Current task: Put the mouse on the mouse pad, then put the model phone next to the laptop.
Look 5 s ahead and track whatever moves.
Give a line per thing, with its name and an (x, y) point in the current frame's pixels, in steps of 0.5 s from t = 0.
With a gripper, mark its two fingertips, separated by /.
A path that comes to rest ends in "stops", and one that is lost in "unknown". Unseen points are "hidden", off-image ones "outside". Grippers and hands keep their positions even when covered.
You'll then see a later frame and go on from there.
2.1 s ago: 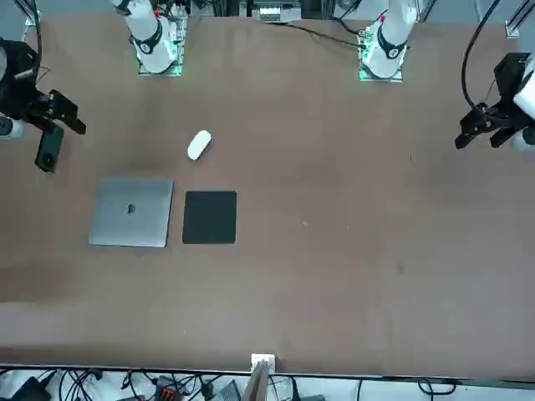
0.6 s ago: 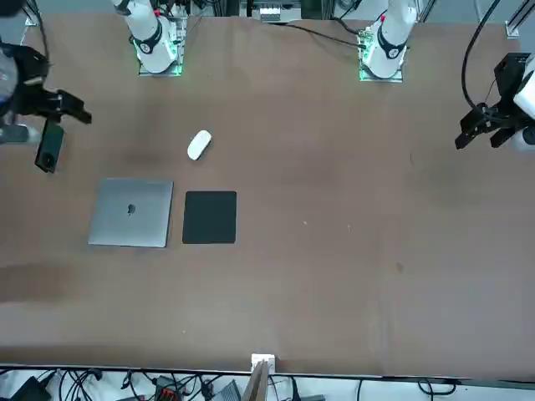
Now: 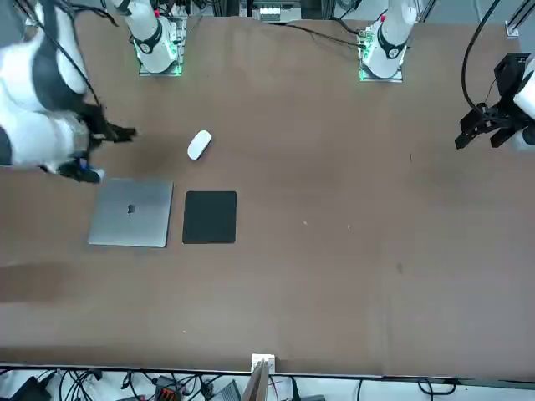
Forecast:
white computer mouse: (199, 145) (199, 145) (199, 145) (199, 145) (199, 145) (200, 145) (200, 145) (201, 152) (201, 179) (202, 206) (204, 217)
left gripper: (136, 132)/(130, 140) (170, 142)/(163, 145) (197, 149)/(189, 147) (203, 148)/(193, 142) (204, 153)/(192, 144) (208, 155)/(192, 144) (208, 155)/(193, 144) (209, 160)/(194, 151) (210, 183)/(194, 178) (211, 206)/(195, 205) (214, 216)/(196, 216)

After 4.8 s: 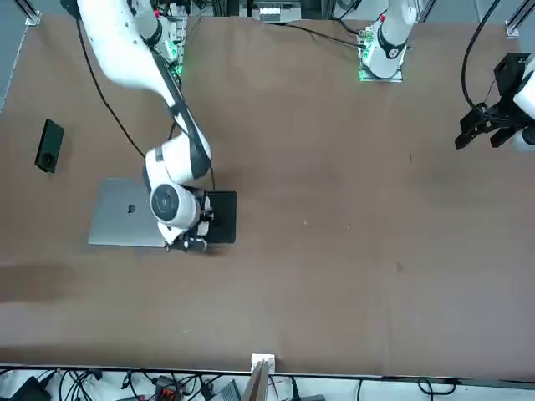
left gripper: (213, 216)/(196, 215) (215, 216)/(197, 216) (217, 220)/(201, 220) (218, 221)/(202, 221) (218, 221)/(200, 221) (186, 206)/(174, 206) (121, 198)/(115, 206) (59, 182)/(51, 190) (52, 158)/(44, 162) (52, 140)/(45, 142) (56, 140)/(47, 140)

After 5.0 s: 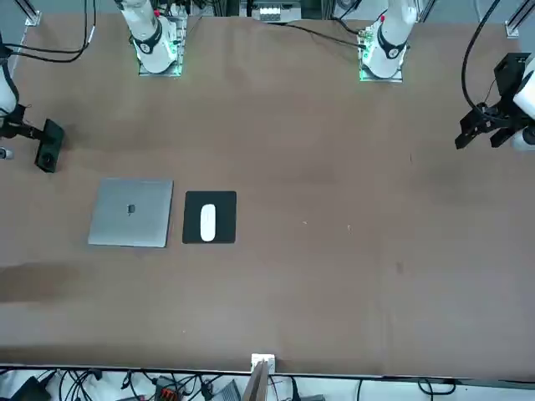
dark green model phone: (49, 145) (49, 145) (48, 151) (48, 157) (47, 163) (59, 190) (65, 194) (69, 199) (71, 200) (73, 202) (75, 204)
left gripper: (56, 140)/(47, 140) (58, 140)/(47, 140) (57, 145)/(46, 146) (56, 150)/(46, 151) (55, 155)/(45, 156) (69, 185)/(57, 185) (75, 190)/(63, 189) (79, 195)/(65, 194) (79, 195)/(66, 194) (79, 195)/(67, 195) (74, 194)/(62, 195)

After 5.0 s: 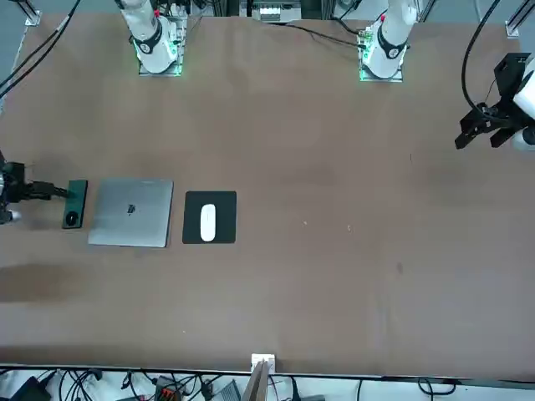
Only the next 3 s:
left gripper: (74, 194)/(62, 195) (48, 198)/(42, 200) (70, 207)/(62, 208) (65, 187)/(55, 187) (64, 168)/(42, 167) (69, 158)/(39, 156) (71, 139)/(39, 137)

